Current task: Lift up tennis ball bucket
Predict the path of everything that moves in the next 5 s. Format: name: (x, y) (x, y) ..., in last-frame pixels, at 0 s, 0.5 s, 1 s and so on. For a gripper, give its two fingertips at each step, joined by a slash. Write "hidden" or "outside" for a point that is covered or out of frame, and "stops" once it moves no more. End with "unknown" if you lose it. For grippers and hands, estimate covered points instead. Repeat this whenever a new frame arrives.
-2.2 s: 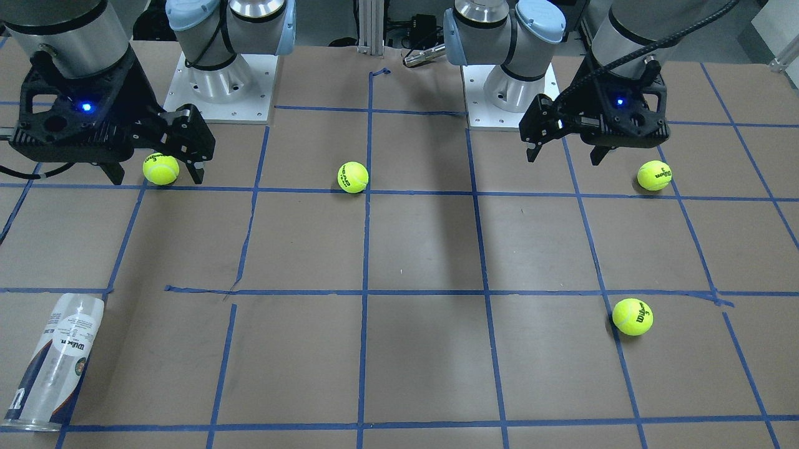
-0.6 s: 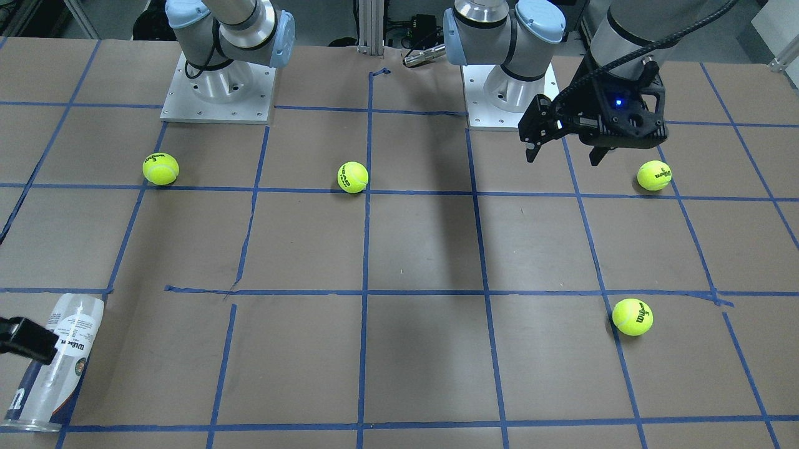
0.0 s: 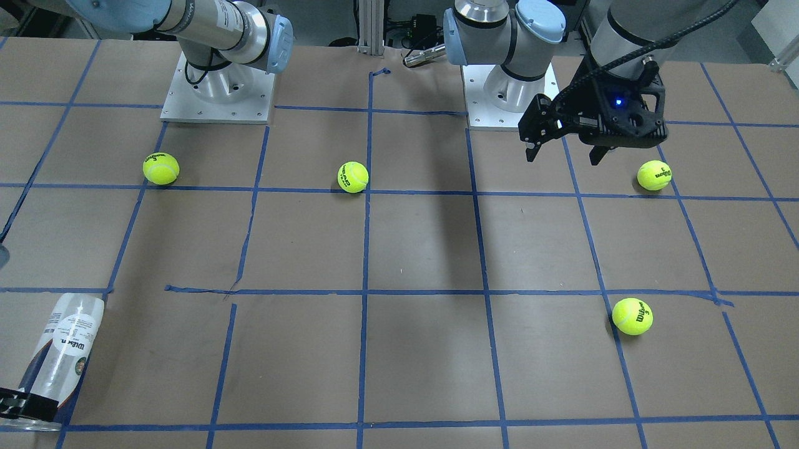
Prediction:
clear tennis ball can: (56, 362) (56, 362) (59, 360) (116, 334) (173, 309) (230, 300) (288, 307) (346, 313) (366, 312) stops
robot's left gripper: (590, 161)/(531, 159) (590, 161)/(531, 159) (588, 162)/(530, 160) (587, 163)/(529, 160) (591, 165)/(533, 163) (609, 166)/(551, 166) (620, 166)/(561, 166) stops
robot's right gripper: (48, 414)/outside (58, 421)/(5, 414) (64, 418)/(17, 414) (67, 405)/(25, 403) (174, 368)/(123, 381) (300, 316)/(264, 344) (373, 293)/(363, 331) (410, 284)/(415, 320) (415, 283)/(415, 320) (411, 278)/(408, 325) (335, 276)/(307, 332)

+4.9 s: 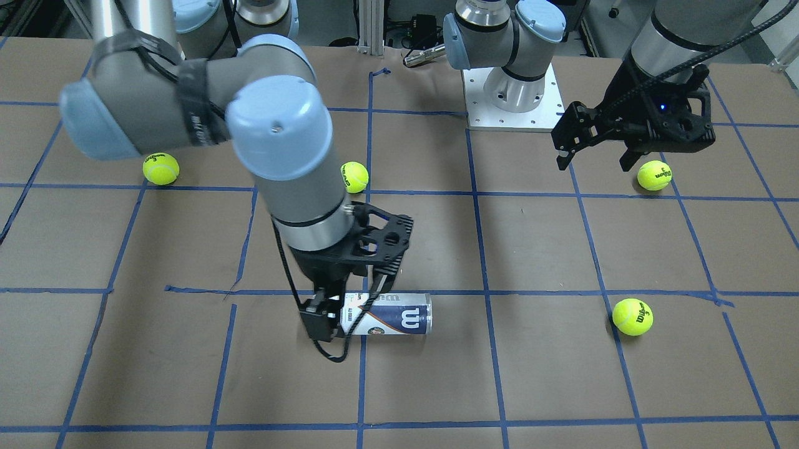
clear tennis ball can: (371, 313) (371, 313) (371, 313) (371, 313) (370, 313) (369, 314) (368, 314) (380, 321) (418, 341) (457, 362) (458, 354)
robot's left gripper: (621, 167)/(563, 167) (601, 200)/(546, 197) (532, 265)/(489, 257) (486, 291)/(451, 285) (453, 305)/(420, 299) (432, 303)/(400, 297) (421, 299)/(389, 292) (409, 304)/(398, 303) (436, 339)/(432, 340) (467, 353)/(464, 354) (458, 337)/(454, 336)
robot's right gripper: (362, 275)/(342, 329) (270, 250)/(225, 305) (228, 200)/(167, 246) (201, 197)/(125, 224) (203, 181)/(129, 188) (200, 181)/(124, 184) (204, 182)/(129, 186) stops

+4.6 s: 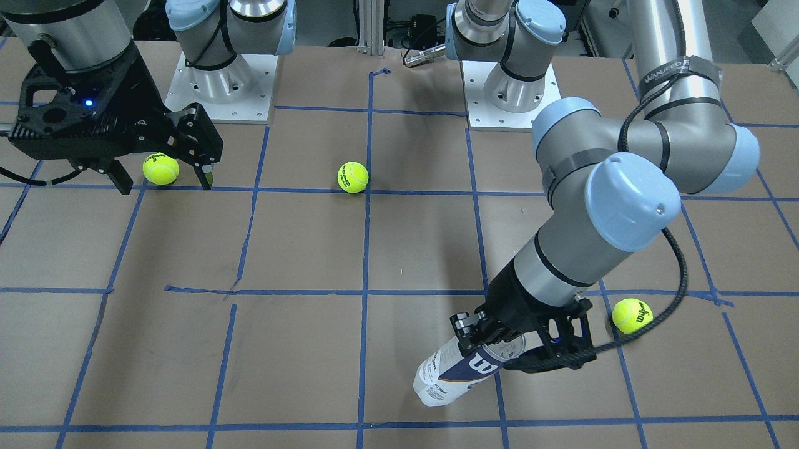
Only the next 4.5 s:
clear tennis ball can: (464, 365) (456, 351) (448, 336) stops
robot's left gripper: (467, 350)/(464, 351) (455, 335)/(451, 334) (441, 321)/(437, 320) (456, 318)/(417, 307) (476, 291)/(413, 276) (569, 262)/(500, 250) (605, 230)/(539, 224) (616, 207)/(549, 203) (614, 185)/(549, 182) (611, 166)/(549, 161)

